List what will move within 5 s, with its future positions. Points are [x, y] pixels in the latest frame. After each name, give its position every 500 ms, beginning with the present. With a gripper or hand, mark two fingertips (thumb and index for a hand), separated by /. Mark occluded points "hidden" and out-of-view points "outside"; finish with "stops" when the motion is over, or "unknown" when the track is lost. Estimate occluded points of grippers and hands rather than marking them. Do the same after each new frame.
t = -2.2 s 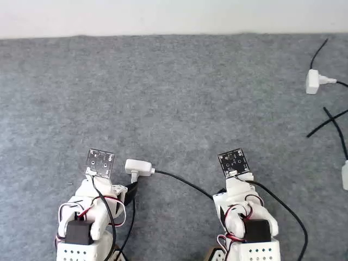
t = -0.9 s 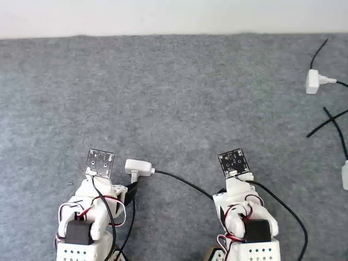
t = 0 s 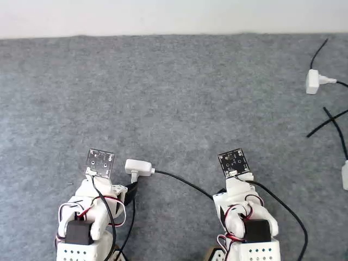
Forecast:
white socket block with inserted plug and black cords: [141, 172] [141, 172] [141, 170] [147, 155] [195, 98] [335, 93] [339, 94] stops
white power strip with black cord: [345, 166] [345, 166] [345, 166] [345, 166] [345, 166] [345, 166] [345, 166] [343, 139] [306, 167] [216, 180] [165, 179]
white plug with black cord: [330, 121] [330, 121] [330, 121] [330, 121] [330, 121] [330, 121] [330, 122] [333, 126] [311, 146] [228, 164] [175, 177]
human hand: outside [173, 203]/[179, 181] [143, 181]/[152, 158] [152, 158]/[166, 138] [206, 102]/[223, 87] [343, 114]/[347, 104] [343, 168]/[347, 160] outside [273, 198]/[260, 162] [207, 168]/[214, 143] [156, 156]/[174, 138]

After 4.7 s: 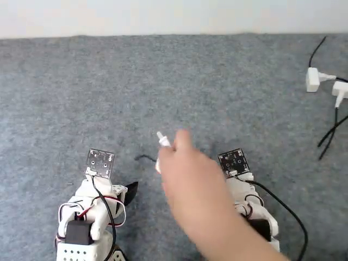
white power strip with black cord: [173, 177] [161, 181] [152, 184] [159, 185] stops
white plug with black cord: [182, 169] [169, 182] [163, 194] [179, 198] [185, 200] stops
human hand: [164, 148]/[183, 130] [151, 161]/[168, 144] [143, 174]/[158, 157] [156, 184]/[171, 169] [213, 240]/[224, 225] outside outside outside outside outside outside

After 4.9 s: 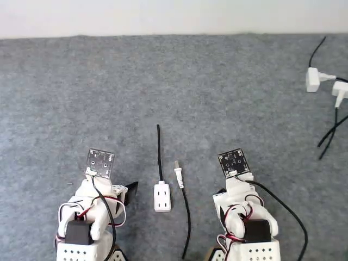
left gripper: [106, 180]/[138, 182] [106, 180]/[138, 182] [116, 182]/[147, 187] [126, 184]/[157, 193] [137, 188]/[166, 200] [139, 189]/[167, 202] [139, 189]/[167, 202] [98, 158]/[133, 160] [76, 147]/[113, 149] [64, 137]/[103, 143] [70, 131]/[109, 139]
right gripper: [223, 189]/[249, 183] [223, 189]/[249, 183] [223, 189]/[249, 183] [223, 189]/[249, 183] [223, 189]/[249, 183] [222, 189]/[248, 182] [220, 186]/[246, 179] [245, 175]/[273, 174] [246, 178]/[273, 177] [247, 180]/[275, 179] [253, 174]/[286, 171]

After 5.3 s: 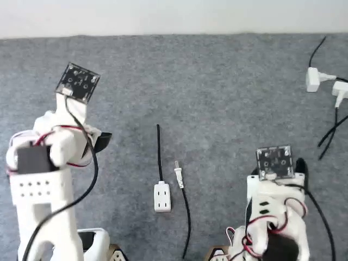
white plug with black cord: [185, 200] [185, 200] [185, 200] [185, 200] [185, 200] [185, 200] [185, 200] [185, 200] [185, 200] [189, 200] [195, 198]
left gripper: [76, 129]/[112, 134] [135, 161]/[157, 182] [162, 207]/[158, 241] [165, 204]/[161, 233] [143, 149]/[167, 166] [115, 128]/[146, 134] [86, 115]/[118, 112] [63, 105]/[96, 93] [65, 103]/[98, 93] stops
right gripper: [259, 164]/[300, 158] [258, 161]/[285, 155] [245, 172]/[268, 164] [245, 172]/[268, 164] [245, 172]/[268, 164] [225, 181]/[246, 172] [201, 191]/[220, 181] [181, 201]/[198, 189] [181, 206]/[197, 196] [185, 206]/[197, 199] [193, 200]/[200, 196]

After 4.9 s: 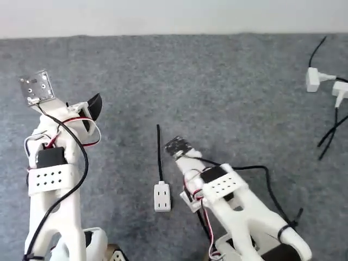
white plug with black cord: [195, 198] [195, 198] [189, 200] [189, 200] [189, 200] [198, 192] [213, 181] stops
left gripper: [66, 102]/[99, 93] [67, 101]/[101, 92] [67, 101]/[101, 92] [68, 101]/[101, 93] [68, 101]/[101, 93] [69, 101]/[102, 93] [70, 101]/[104, 93] [71, 101]/[104, 93] [71, 101]/[104, 93] [75, 101]/[108, 95] [76, 101]/[109, 95]
right gripper: [194, 200]/[200, 196] [193, 200]/[200, 196] [186, 203]/[194, 198] [184, 199]/[195, 192] [186, 205]/[194, 200] [206, 195]/[214, 191] [230, 186]/[239, 182] [220, 189]/[230, 184] [234, 183]/[244, 179] [237, 187]/[250, 182] [234, 191]/[249, 186]

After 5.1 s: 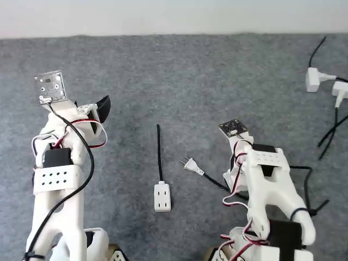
white plug with black cord: [212, 180] [211, 180] [210, 180] [209, 182] [208, 183] [207, 182] [206, 180] [205, 179] [203, 179] stops
right gripper: [233, 192]/[248, 187] [225, 191]/[239, 185] [217, 190]/[230, 183] [212, 189]/[222, 183] [210, 188]/[216, 184] [209, 187]/[215, 183] [209, 186]/[215, 182] [208, 186]/[214, 182] [207, 187]/[212, 183] stops

